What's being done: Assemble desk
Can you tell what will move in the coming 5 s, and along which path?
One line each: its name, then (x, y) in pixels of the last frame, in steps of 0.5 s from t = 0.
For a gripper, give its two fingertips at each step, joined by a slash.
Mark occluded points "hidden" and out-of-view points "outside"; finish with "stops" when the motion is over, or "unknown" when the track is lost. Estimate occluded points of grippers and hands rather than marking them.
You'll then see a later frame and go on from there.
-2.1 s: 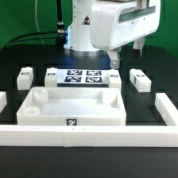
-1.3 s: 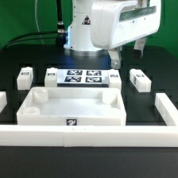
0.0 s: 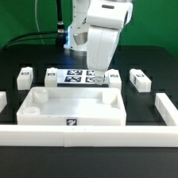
white square tabletop: (73, 107) (73, 107) (73, 107) (73, 107) (74, 109) (88, 111) (114, 113) stops
gripper: (100, 81)/(104, 70) (93, 90)/(93, 78) (92, 102)/(92, 88) (92, 101)/(92, 92) (92, 97)/(92, 96) (104, 99)/(104, 98) (126, 101)/(125, 99) (126, 101)/(124, 95) (130, 81)/(131, 71) (140, 77)/(145, 69) (131, 75)/(151, 70)

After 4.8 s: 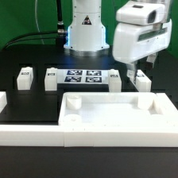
white table leg: (140, 80) (140, 80) (140, 80) (140, 80) (140, 80) (140, 80) (140, 80) (140, 80) (141, 80) (143, 72) (148, 64)
gripper: (136, 77)/(147, 70) (131, 75)/(154, 71) (130, 74)/(156, 74) (127, 72)/(152, 72) (137, 73)/(162, 73) (136, 75)/(160, 75) (135, 79)/(159, 79) (130, 83)/(154, 82) (137, 83)/(148, 83) (139, 79)/(150, 79) (144, 62)/(155, 61)

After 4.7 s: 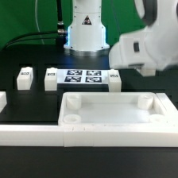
white table leg: (145, 66) (150, 64) (155, 61) (155, 62) (159, 58) (163, 58) (167, 64) (171, 68) (169, 72) (167, 79) (167, 84)
gripper: (140, 67)/(151, 66) (144, 64)/(156, 63) (151, 62)/(164, 60) (150, 58)/(163, 56) (153, 50)/(167, 48) (157, 45)/(173, 44) (162, 57)/(176, 55) (166, 55)/outside (161, 59)/(176, 58) (160, 67)/(174, 66) (162, 71)/(176, 69)

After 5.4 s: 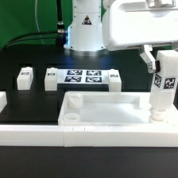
white table leg: (165, 84) (164, 85) (165, 88) (164, 90) stops
gripper: (159, 71)/(174, 69) (158, 72)/(172, 70) (160, 75)/(174, 73) (159, 78)/(173, 77) (159, 79)/(173, 77) (151, 73)/outside (150, 63)/outside (144, 69)/(176, 65) (144, 68)/(176, 61) (142, 66)/(173, 60) (148, 68)/outside

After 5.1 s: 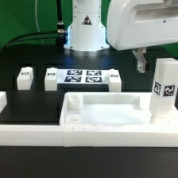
white square tabletop: (116, 113) (116, 113) (116, 113) (116, 112) (116, 111) (116, 111) (116, 111) (116, 111) (115, 110) (114, 108) (115, 108)
white table leg: (164, 91) (164, 91) (163, 91) (163, 91) (163, 89) (162, 89) (162, 89) (162, 89) (161, 88) (160, 87) (159, 87)
gripper: (148, 70)/outside (150, 74)/(176, 69) (156, 72)/(171, 70) (155, 69)/(172, 71) (161, 69)/(175, 72) (155, 68)/outside (149, 71)/outside (153, 75)/outside (161, 74)/(175, 69) (159, 72)/(173, 69) (154, 73)/(171, 72)

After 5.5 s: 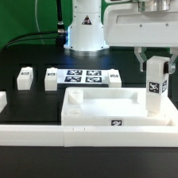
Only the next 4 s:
white table leg: (157, 87) (159, 88) (162, 89) (164, 90) (164, 90) (163, 90) (161, 90) stops
gripper: (150, 71)/(166, 72) (154, 71)/(166, 73) (163, 71)/(169, 74) (160, 69)/(176, 75) (155, 71)/outside (151, 70)/outside (148, 73)/outside (142, 77)/(175, 72) (159, 77)/(173, 75)

